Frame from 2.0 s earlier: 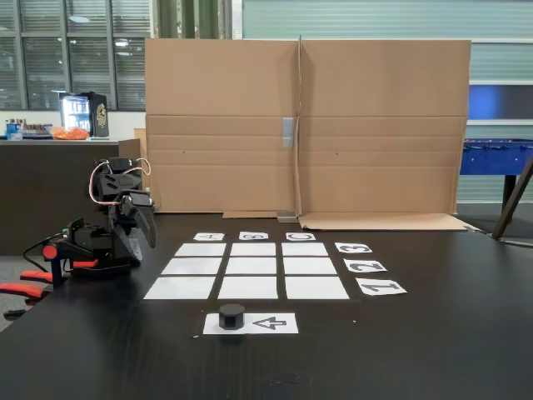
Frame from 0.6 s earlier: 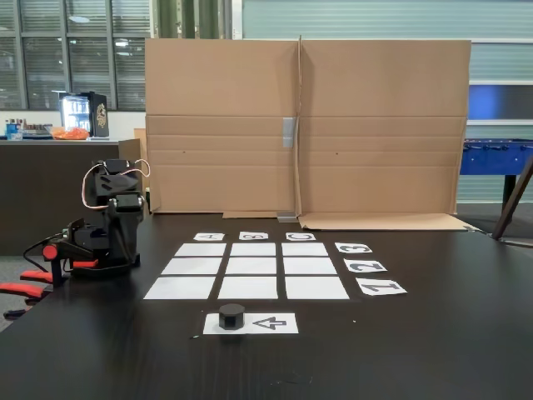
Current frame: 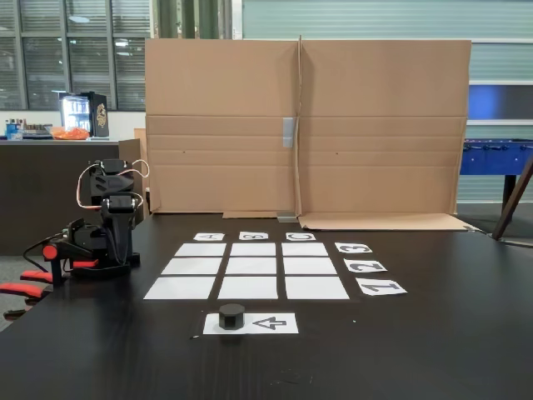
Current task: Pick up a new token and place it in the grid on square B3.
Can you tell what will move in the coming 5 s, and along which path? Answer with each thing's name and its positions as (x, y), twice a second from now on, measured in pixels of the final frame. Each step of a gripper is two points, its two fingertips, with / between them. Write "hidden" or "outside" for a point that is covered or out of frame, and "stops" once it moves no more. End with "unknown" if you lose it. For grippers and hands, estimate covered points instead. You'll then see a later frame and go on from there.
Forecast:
black robot gripper: (120, 264)/(123, 263) (116, 249)/(119, 248) (124, 219)/(127, 217) (130, 218)/(135, 215) (135, 237)/(142, 231) (159, 252)/(171, 247) (196, 266)/(215, 263) (205, 283)/(230, 283) (208, 300)/(238, 303) (213, 313)/(247, 317) (214, 317)/(237, 319)

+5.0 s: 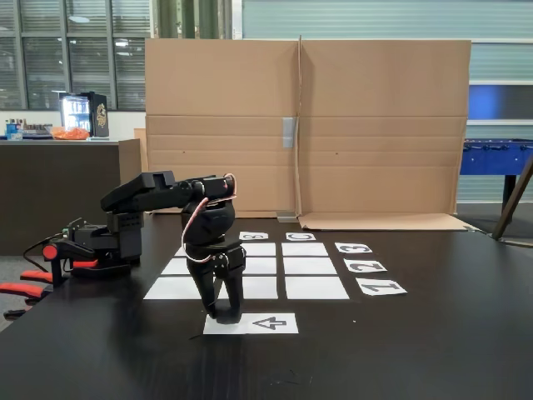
black octagonal token: (228, 312) (222, 311) (217, 268) (245, 246) (270, 238) (270, 232) (266, 229) (260, 243) stops
black robot gripper: (214, 317)/(237, 319) (208, 317)/(232, 321) (205, 276)/(227, 275) (235, 253)/(258, 252) (260, 244)/(282, 244) (261, 238)/(281, 237) (257, 235)/(275, 233) (252, 248)/(270, 248) (252, 248)/(272, 248) (252, 230)/(278, 227) (253, 206)/(280, 198)

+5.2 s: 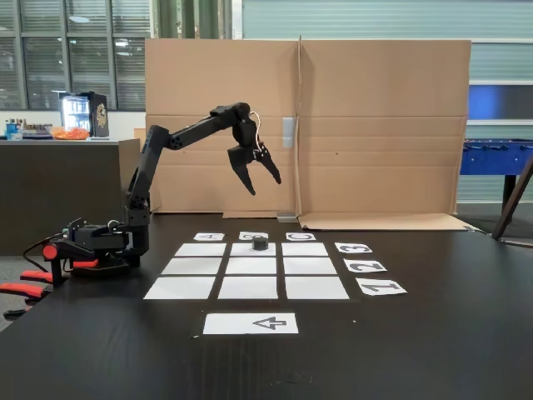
black robot gripper: (254, 195)/(280, 183) (249, 191)/(279, 177) (223, 194)/(258, 178) (167, 210)/(200, 192) (141, 244)/(169, 229) (121, 272)/(144, 259) (121, 272)/(142, 256) (123, 263)/(141, 245) (124, 263)/(135, 252) (124, 263)/(129, 259) (124, 263)/(127, 260)

